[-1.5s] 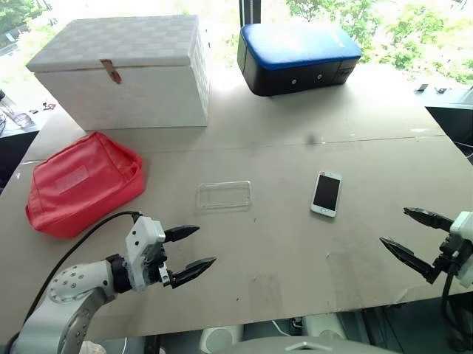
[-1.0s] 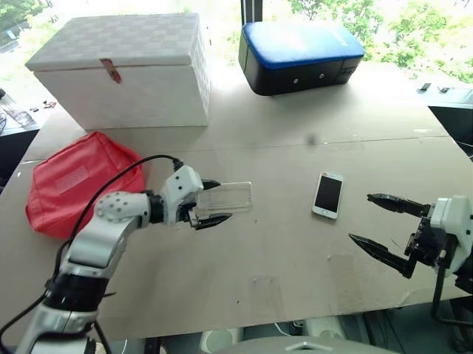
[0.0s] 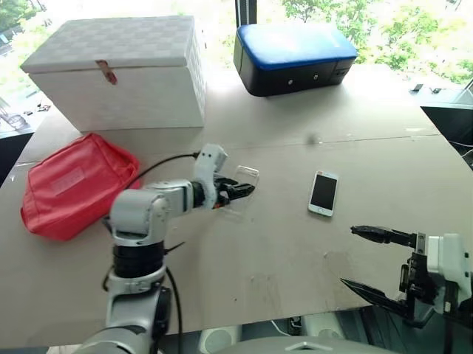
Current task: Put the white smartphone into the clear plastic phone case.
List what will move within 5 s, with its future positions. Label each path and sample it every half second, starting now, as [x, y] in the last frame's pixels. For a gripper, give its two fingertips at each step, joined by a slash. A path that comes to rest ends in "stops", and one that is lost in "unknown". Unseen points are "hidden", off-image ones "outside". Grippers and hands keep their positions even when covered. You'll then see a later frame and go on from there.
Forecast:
white smartphone: [324, 194] [325, 194] [326, 195] [326, 194] [334, 195] [330, 195] [328, 195] [328, 195] [327, 194] [325, 194] [323, 193]
clear plastic phone case: [241, 190] [242, 191] [242, 193] [236, 191] [237, 190] [225, 192] [238, 208] [241, 213] stops
left gripper: [253, 186]/[255, 188] [260, 191]/[262, 193] [266, 195]/[269, 198] [242, 182]/[251, 197] [230, 190]/[225, 207] [232, 199]/[231, 205] [256, 212]/[256, 217] [253, 180]/[263, 203] [248, 170]/[261, 201] [245, 169]/[261, 201] [243, 168]/[260, 202]
right gripper: [351, 229]/[340, 279] [347, 224]/[335, 274] [342, 220]/[329, 269] [339, 220]/[325, 266] [337, 224]/[321, 269] [338, 224]/[320, 270] [340, 210]/[319, 245] [340, 199]/[315, 209] [339, 190]/[314, 196] [336, 191]/[314, 197] [332, 192]/[313, 197]

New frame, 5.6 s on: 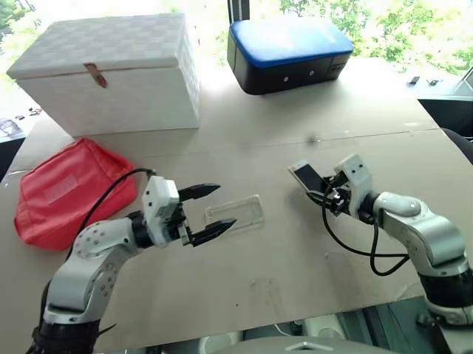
white smartphone: [313, 182] [253, 206] [249, 208] [250, 209] [251, 213] [252, 217] [254, 219] [250, 222] [242, 227] [234, 231] [237, 227]
clear plastic phone case: [234, 214] [236, 218] [236, 217] [236, 219] [237, 222] [238, 226] [240, 229] [240, 236] [237, 247] [235, 257] [232, 254]
left gripper: [220, 186]/[236, 219] [174, 218]/[196, 249] [171, 219]/[194, 249] [175, 219]/[198, 249] [180, 219]/[202, 249] [184, 218]/[206, 249] [186, 219]/[207, 250] [187, 219]/[208, 250] [187, 219]/[208, 249] [187, 218]/[208, 248] [195, 225]/[210, 247]
right gripper: [325, 179]/[306, 193] [253, 191]/[261, 218] [248, 193]/[256, 219] [250, 194]/[258, 220] [251, 197]/[260, 223] [252, 200]/[263, 226] [255, 203]/[266, 229] [256, 207]/[265, 228] [257, 213]/[262, 225] [258, 219]/[260, 222] [260, 216]/[265, 234]

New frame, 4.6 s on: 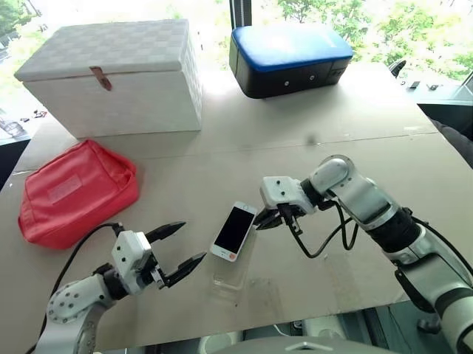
white smartphone: [234, 231] [237, 227] [240, 222] [246, 202] [254, 177] [254, 178] [255, 178] [256, 176] [258, 174] [261, 186] [259, 214]
clear plastic phone case: [235, 257] [231, 253] [228, 249] [231, 230] [241, 210] [243, 215] stops
left gripper: [186, 222]/[207, 252] [197, 226]/[210, 246] [208, 230]/[214, 240] [223, 216]/[223, 219] [230, 189]/[232, 204] [212, 189]/[222, 224] [191, 196]/[211, 231] [186, 201]/[204, 235] [181, 205]/[197, 240] [176, 208]/[192, 240] [173, 209]/[188, 241]
right gripper: [253, 223]/[256, 229] [262, 214]/[267, 235] [270, 206]/[278, 241] [278, 198]/[284, 241] [280, 182]/[280, 221] [268, 162]/[269, 194] [253, 158]/[252, 185] [261, 161]/[259, 184] [268, 163]/[265, 184] [273, 176]/[270, 197] [271, 201]/[271, 226]

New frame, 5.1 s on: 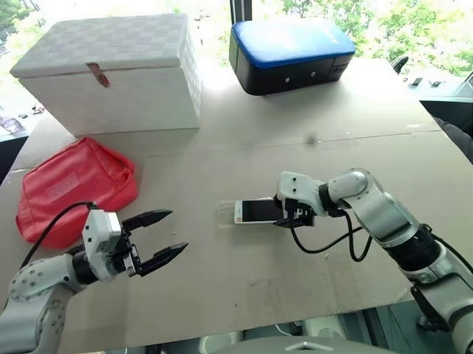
white smartphone: [262, 211] [266, 211] [266, 211] [267, 206] [269, 205] [270, 209] [268, 211] stops
left gripper: [173, 211]/[188, 243] [176, 210]/[193, 241] [178, 210]/[195, 241] [179, 210]/[196, 242] [180, 211]/[198, 242] stops
right gripper: [273, 198]/[273, 223] [277, 198]/[277, 224] [276, 198]/[277, 224] [278, 193]/[278, 219] [279, 191]/[280, 217] [279, 195]/[281, 221] [278, 196]/[280, 222] [278, 197]/[279, 222] [277, 193]/[277, 221] [258, 198]/[259, 213] [244, 204]/[245, 208]

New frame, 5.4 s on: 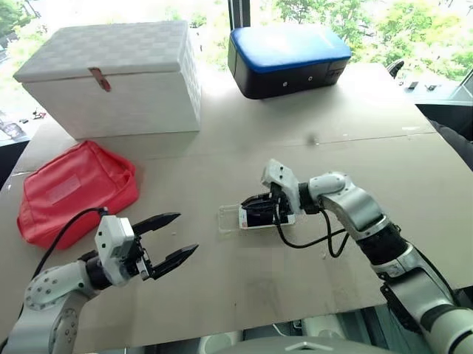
white smartphone: [267, 215] [267, 215] [266, 213] [265, 210] [264, 210] [262, 209] [262, 207] [262, 206] [263, 209] stops
left gripper: [181, 214]/[199, 245] [184, 212]/[201, 243] [185, 212]/[202, 242] [185, 213]/[203, 243] [185, 214]/[204, 244] [187, 213]/[205, 243] [188, 212]/[207, 241] [193, 206]/[211, 235] [195, 205]/[212, 234] [194, 210]/[211, 238] [194, 210]/[211, 238]
right gripper: [241, 204]/[242, 207] [249, 224]/[251, 228] [257, 230]/[259, 234] [253, 226]/[255, 229] [241, 219]/[244, 222] [238, 216]/[240, 220] [238, 220]/[240, 224] [243, 204]/[244, 208] [246, 191]/[247, 195] [246, 194]/[248, 198] [244, 206]/[245, 209]

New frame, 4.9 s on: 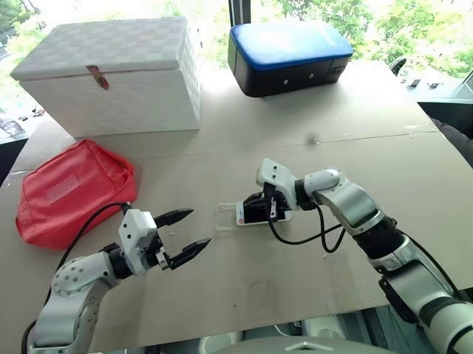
white smartphone: [264, 212] [262, 212] [262, 211] [263, 212] [262, 212] [262, 213] [262, 214] [262, 214] [253, 214] [248, 215] [246, 215]
right gripper: [244, 203]/[245, 206] [242, 210]/[243, 214] [242, 205]/[243, 208] [253, 197]/[254, 201] [267, 195]/[269, 198] [283, 198]/[285, 202] [304, 202]/[306, 206] [296, 215]/[299, 218] [280, 215]/[282, 219] [275, 214]/[277, 217] [274, 209]/[276, 212]

